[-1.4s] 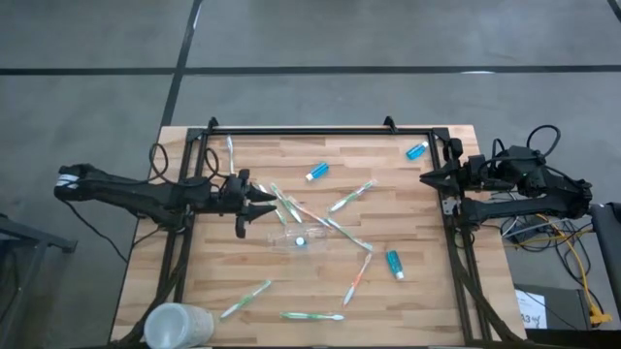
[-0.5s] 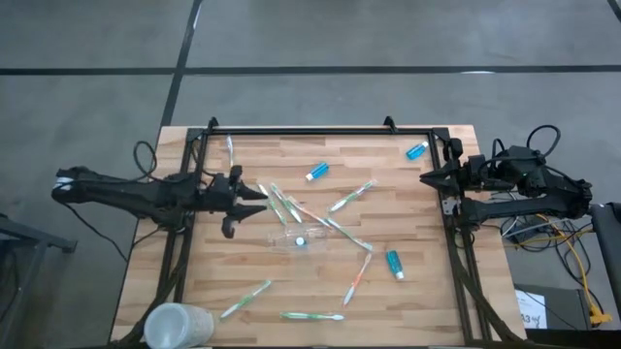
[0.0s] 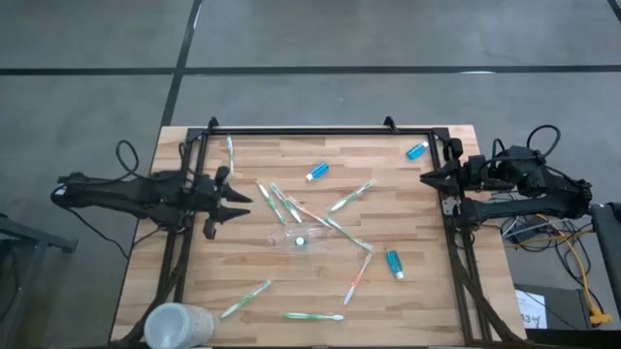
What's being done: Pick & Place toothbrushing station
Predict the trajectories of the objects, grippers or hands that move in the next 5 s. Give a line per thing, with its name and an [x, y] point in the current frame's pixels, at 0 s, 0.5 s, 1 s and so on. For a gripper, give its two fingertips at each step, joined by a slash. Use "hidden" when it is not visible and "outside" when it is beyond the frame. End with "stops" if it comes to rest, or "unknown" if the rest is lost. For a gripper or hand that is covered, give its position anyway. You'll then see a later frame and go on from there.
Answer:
robot's left gripper: [247, 198]/[245, 208] [245, 198]/[243, 208] [248, 191]/[248, 199] [263, 177]/[265, 186] [286, 160]/[288, 167] [309, 153]/[312, 159] [306, 161]/[310, 165] stops

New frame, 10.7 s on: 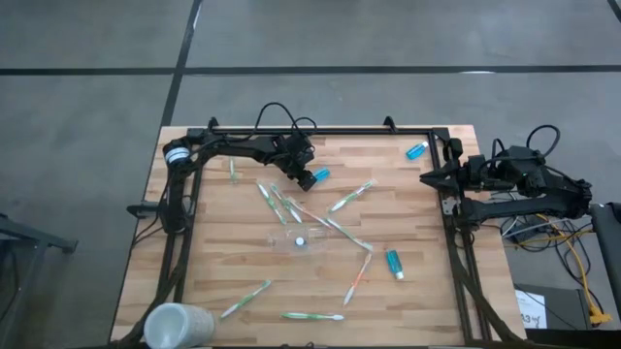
blue toothpaste tube: [318, 176] [318, 176] [318, 176] [314, 172] [306, 168] [288, 167] [283, 183] [273, 213] [275, 225] [280, 231] [282, 232]
robot's left gripper: [309, 175]/[314, 181] [309, 177]/[314, 182] [309, 178]/[312, 181] [306, 180]/[309, 183] [296, 166]/[299, 170] [271, 166]/[274, 171] [268, 179]/[269, 186] [254, 209]/[255, 216] [261, 221]/[262, 228] [266, 229]/[267, 236] [269, 230]/[270, 236]

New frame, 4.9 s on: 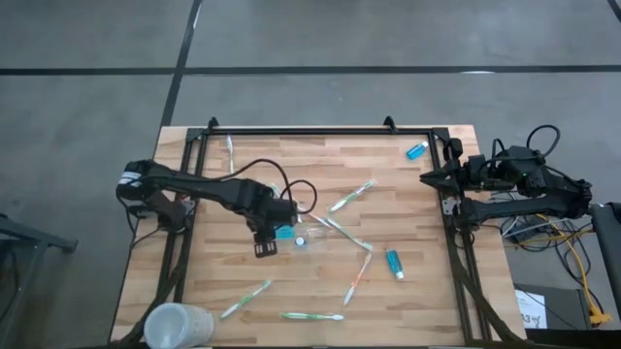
blue toothpaste tube: [281, 233] [282, 232] [288, 230] [296, 226] [300, 223] stops
robot's left gripper: [269, 230]/[270, 236] [271, 228]/[272, 234] [275, 226]/[276, 233] [284, 221]/[285, 228] [287, 221]/[288, 228] stops
robot's right gripper: [419, 180]/[419, 178] [419, 180]/[419, 178] [419, 180]/[419, 178] [419, 180]/[419, 178] [419, 177]/[419, 175] [399, 171]/[399, 170] [369, 179]/[369, 178] [352, 188]/[352, 187] [347, 205]/[347, 203] stops

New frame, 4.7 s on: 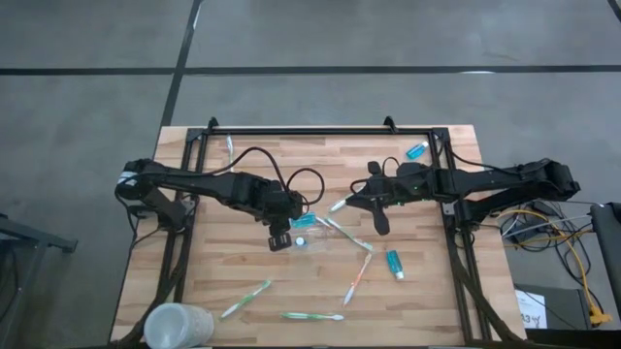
robot's right gripper: [346, 203]/[346, 202] [349, 216]/[348, 214] [350, 220]/[349, 218] [352, 224]/[351, 222] [350, 207]/[349, 205] [350, 208]/[350, 206] [353, 212]/[352, 210] [352, 210]/[351, 209] [349, 208]/[349, 206] [346, 201]/[347, 189] [345, 203]/[346, 185]

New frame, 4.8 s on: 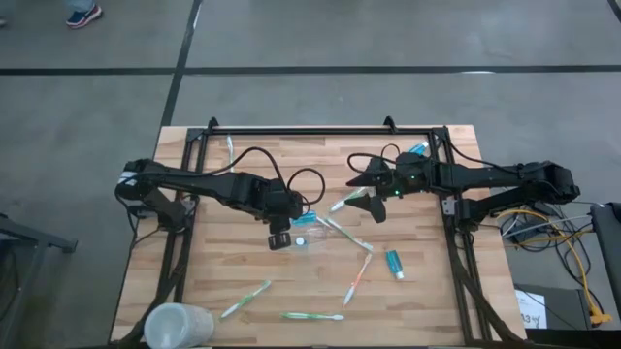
robot's right gripper: [345, 201]/[346, 185] [345, 202]/[346, 185] [343, 195]/[346, 181] [333, 204]/[339, 194] [316, 210]/[318, 203] [315, 209]/[317, 205] [311, 209]/[316, 208] stops

